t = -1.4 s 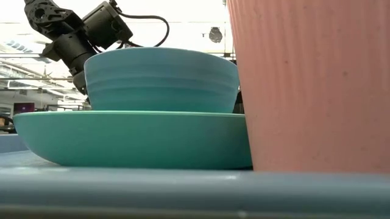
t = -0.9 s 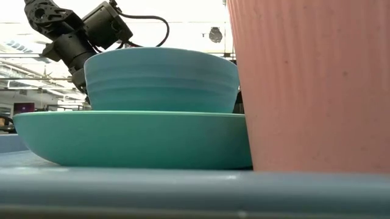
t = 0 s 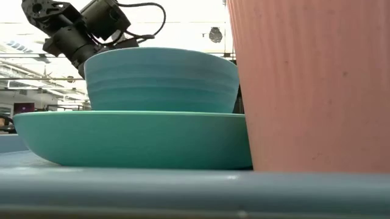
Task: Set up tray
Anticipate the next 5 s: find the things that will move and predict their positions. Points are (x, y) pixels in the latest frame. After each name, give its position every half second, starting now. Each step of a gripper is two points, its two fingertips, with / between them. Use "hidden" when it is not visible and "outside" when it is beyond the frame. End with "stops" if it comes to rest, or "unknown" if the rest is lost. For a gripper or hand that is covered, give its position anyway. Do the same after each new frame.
robot's left gripper: (145, 118)/(143, 115) (135, 117)/(135, 118) (141, 96)/(141, 96) outside outside outside outside stops
robot's right gripper: (225, 99)/(225, 99) (227, 101)/(227, 101) (227, 90)/(227, 90) (260, 0)/(260, 0) outside outside (316, 9)/(316, 9) stops

